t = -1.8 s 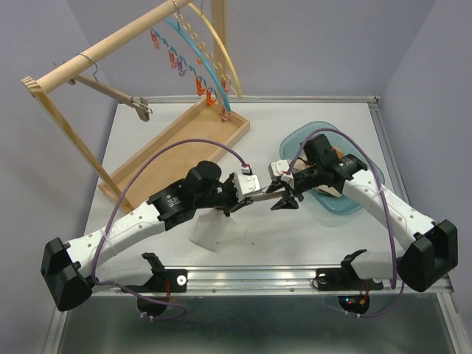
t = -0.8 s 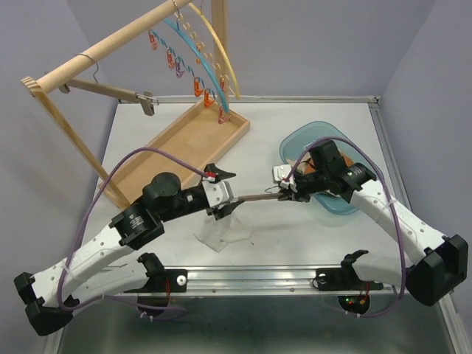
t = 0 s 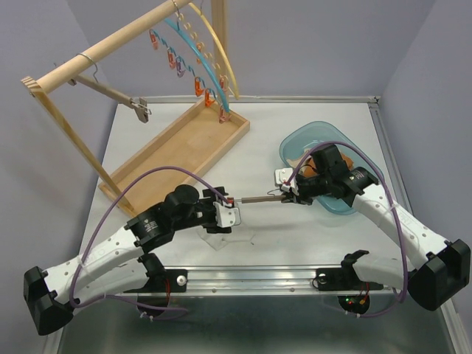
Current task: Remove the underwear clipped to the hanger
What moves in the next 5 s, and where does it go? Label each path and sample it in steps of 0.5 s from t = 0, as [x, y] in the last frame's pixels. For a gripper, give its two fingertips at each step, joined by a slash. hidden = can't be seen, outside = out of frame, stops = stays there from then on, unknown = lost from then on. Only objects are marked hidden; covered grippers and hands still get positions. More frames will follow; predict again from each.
wooden clip hanger: [264, 199] [264, 199] [264, 200] [264, 200] [264, 201] [264, 201] [258, 193] [249, 180] [239, 167] [213, 141] [208, 131]
robot's left gripper: [228, 195]/[232, 218] [233, 193]/[236, 209] [235, 203]/[235, 205] [236, 186]/[243, 212] [256, 187]/[258, 209] [254, 195]/[255, 211] [254, 203]/[254, 204] [243, 204]/[244, 206] [228, 192]/[230, 194] [205, 160]/[207, 162] [202, 155]/[204, 156]
robot's right gripper: [281, 201]/[280, 198] [280, 201]/[280, 198] [281, 201]/[280, 198] [280, 202]/[280, 199] [280, 203]/[280, 200] [280, 204]/[279, 200] [280, 203]/[279, 200] [286, 200]/[289, 171] [302, 163]/[322, 140] [297, 163]/[318, 143] [297, 162]/[318, 142]

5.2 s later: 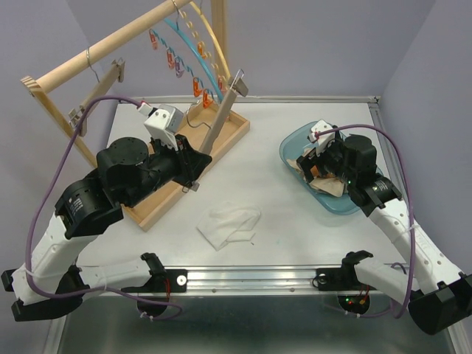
wooden clip hanger: [213, 134] [229, 151] [245, 147] [261, 143] [229, 128] [182, 111] [170, 100] [163, 100] [167, 100] [166, 100] [160, 97]
robot's left gripper: [208, 156]/[210, 157] [220, 174]/[223, 175] [232, 183]/[234, 184] [258, 184]/[260, 185] [219, 148]/[222, 149] [178, 139]/[181, 139] [170, 122]/[174, 122] [166, 122]/[169, 121] [170, 121]/[173, 120] [169, 119]/[172, 118] [164, 118]/[167, 117]
robot's right gripper: [297, 162]/[318, 142] [297, 164]/[318, 144] [297, 164]/[318, 144] [296, 163]/[318, 144] [296, 164]/[318, 144] [296, 164]/[317, 144] [296, 164]/[316, 144] [292, 168]/[311, 148] [288, 175]/[305, 154] stops

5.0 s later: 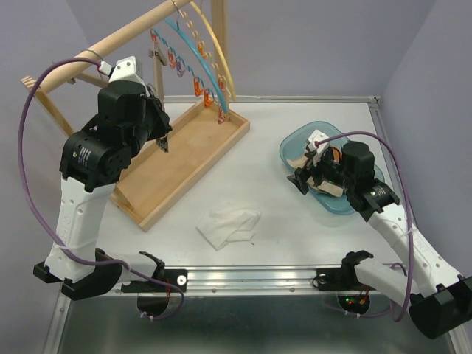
wooden clip hanger: [159, 97] [168, 94] [166, 93] [165, 94] [160, 84] [152, 75] [142, 63] [142, 61] [139, 64] stops
robot's left gripper: [164, 118]/[167, 117] [171, 111]/[174, 110] [171, 114]/[174, 113] [170, 114]/[173, 113] [166, 104]/[169, 102] [160, 94]/[163, 93] [149, 79]/[152, 77] [150, 78]/[153, 76] [147, 82]/[158, 75] [137, 85]/[163, 68] [136, 83]/[163, 69]
robot's right gripper: [287, 176]/[304, 155] [287, 176]/[304, 155] [287, 176]/[304, 155] [287, 176]/[304, 155] [286, 176]/[303, 155] [286, 177]/[303, 155] [286, 177]/[303, 156] [286, 177]/[302, 156] [286, 177]/[303, 156] [286, 178]/[303, 156] [286, 192]/[298, 166]

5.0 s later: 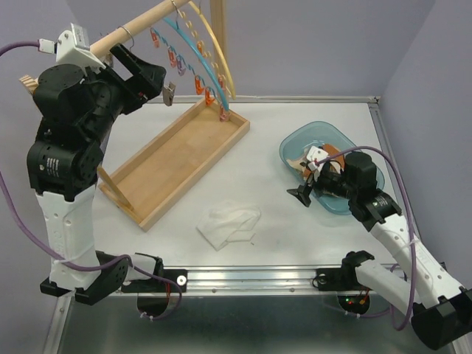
white underwear: [229, 226] [229, 226] [229, 226] [230, 224] [232, 223] [281, 162] [329, 145] [353, 145] [349, 149] [344, 155] [339, 160]
robot's left gripper: [137, 83]/[163, 69] [148, 112]/[175, 120] [168, 157]/[191, 181] [175, 178]/[196, 202] [179, 183]/[199, 207] [175, 182]/[197, 203] [173, 181]/[195, 201] stops
robot's right gripper: [286, 189]/[299, 164] [283, 215]/[284, 186] [265, 242]/[254, 218] [242, 235]/[234, 214] [242, 217]/[242, 217] [285, 162]/[285, 162] [337, 134]/[337, 134] [364, 134]/[365, 134] [356, 137]/[357, 137] [337, 167]/[343, 164] [340, 165]/[360, 154]

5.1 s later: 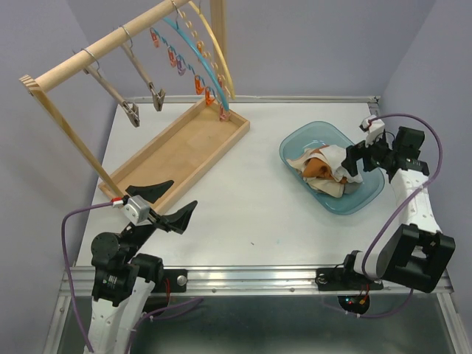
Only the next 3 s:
robot's left gripper: [174, 180]/[196, 198] [173, 180]/[196, 198] [174, 180]/[196, 198] [167, 175]/[191, 183] [150, 175]/[175, 173] [142, 176]/[167, 170] [141, 176]/[166, 170]
robot's right gripper: [342, 163]/[363, 151] [343, 161]/[366, 149] [340, 160]/[363, 147] [337, 170]/[360, 160] [344, 165]/[370, 159] [358, 160]/[387, 160] [361, 158]/[391, 160]

